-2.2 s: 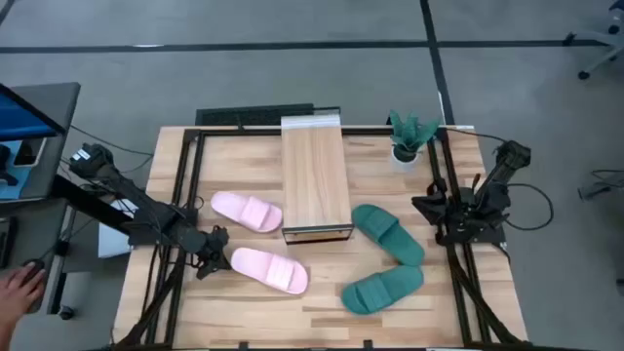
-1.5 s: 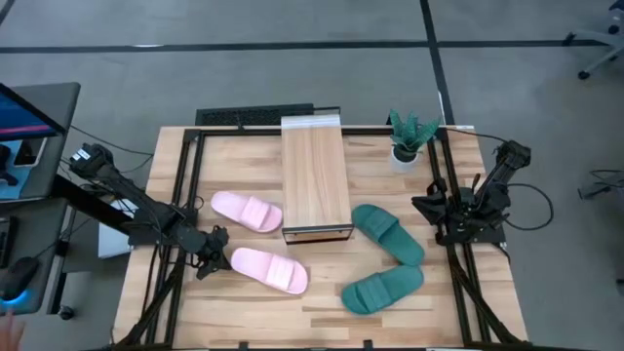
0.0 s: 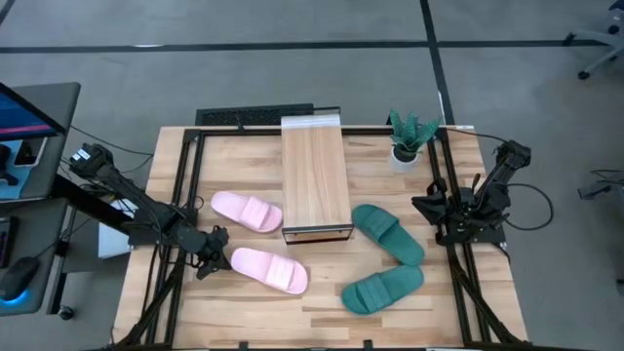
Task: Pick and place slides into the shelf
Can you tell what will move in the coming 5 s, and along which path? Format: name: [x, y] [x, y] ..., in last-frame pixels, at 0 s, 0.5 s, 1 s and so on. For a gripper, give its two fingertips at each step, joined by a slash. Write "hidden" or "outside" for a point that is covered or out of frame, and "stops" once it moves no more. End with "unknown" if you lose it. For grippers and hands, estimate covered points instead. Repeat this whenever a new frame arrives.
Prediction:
robot's right gripper: [412, 202]/[412, 199] [412, 202]/[412, 199] [412, 202]/[412, 199] [412, 201]/[412, 198] [420, 179]/[420, 177] [459, 125]/[461, 122] [461, 115]/[462, 112] [451, 115]/[451, 114] [477, 101]/[478, 100] [461, 120]/[465, 118] [432, 156]/[432, 155]

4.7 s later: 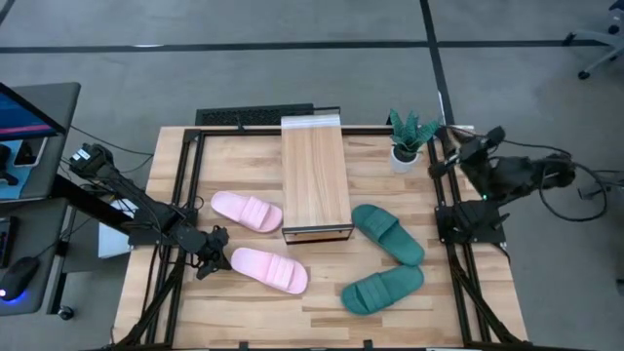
robot's right gripper: [439, 130]/[443, 128] [436, 171]/[436, 171] [441, 202]/[441, 200] [430, 215]/[430, 214] [415, 220]/[415, 220] [413, 206]/[413, 205] [403, 215]/[405, 212] [402, 225]/[406, 220] [399, 230]/[404, 223] [396, 227]/[403, 221] [392, 223]/[398, 217]

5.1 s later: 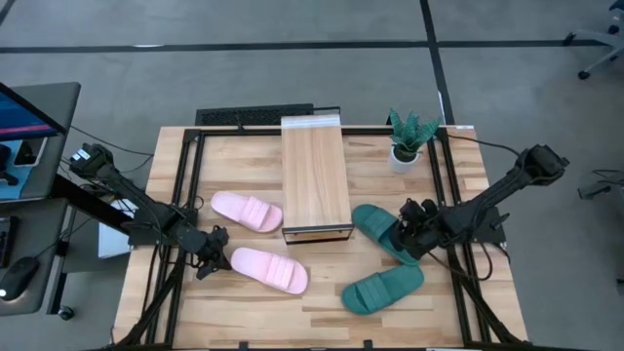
green slide sandal: [387, 234] [387, 234] [387, 232] [388, 232] [399, 226] [407, 214] [414, 199] [408, 187] [402, 181] [376, 176] [349, 165]
robot's right gripper: [392, 222]/[399, 216] [387, 222]/[393, 216] [390, 215]/[390, 215] [392, 218]/[392, 218] [401, 210]/[401, 210] [409, 201]/[409, 201] [415, 183]/[415, 183] [403, 168]/[403, 168] [395, 163]/[395, 163] [365, 160]/[365, 160] [340, 146]/[340, 146]

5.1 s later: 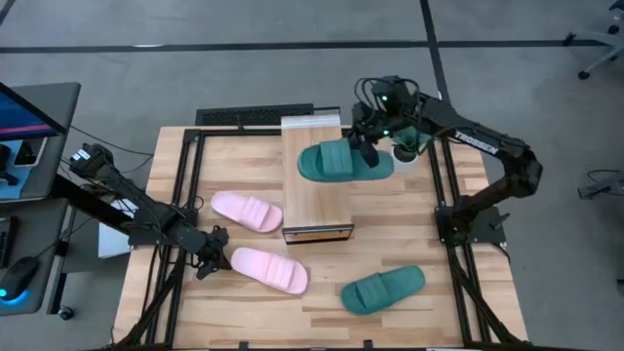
green slide sandal: [344, 162] [328, 167] [319, 169] [315, 171] [318, 172] [316, 174] [315, 178] stops
robot's right gripper: [335, 147]/[335, 147] [318, 153]/[318, 153] [308, 155]/[308, 155] [306, 157]/[306, 157] [310, 158]/[310, 158] [307, 161]/[307, 161] [307, 165]/[307, 165] [308, 169]/[308, 167] [309, 171]/[309, 169] stops

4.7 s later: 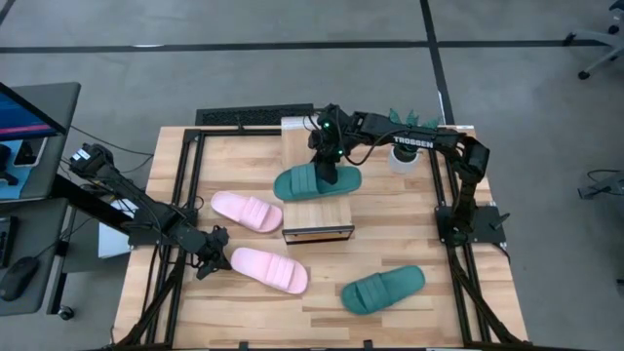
robot's right gripper: [309, 172]/[310, 166] [311, 172]/[311, 163] [318, 171]/[318, 162] [329, 165]/[329, 156] [354, 143]/[354, 133] [379, 157]/[378, 147] [390, 170]/[389, 163] [393, 197]/[392, 191] [424, 226]/[417, 218] [429, 236]/[423, 230] [418, 245]/[414, 239]

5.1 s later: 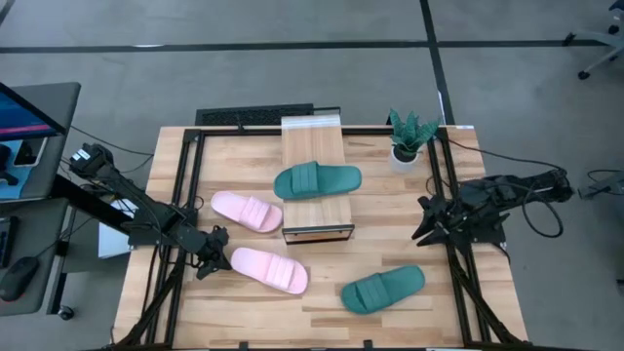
robot's right gripper: [417, 245]/[413, 239] [416, 256]/[412, 250] [413, 261]/[409, 255] [405, 253]/[402, 248] [408, 255]/[405, 249] [407, 256]/[404, 251] [406, 259]/[402, 256] [404, 266]/[400, 264] [396, 276]/[394, 273] [389, 292]/[388, 289] [385, 298]/[385, 294]

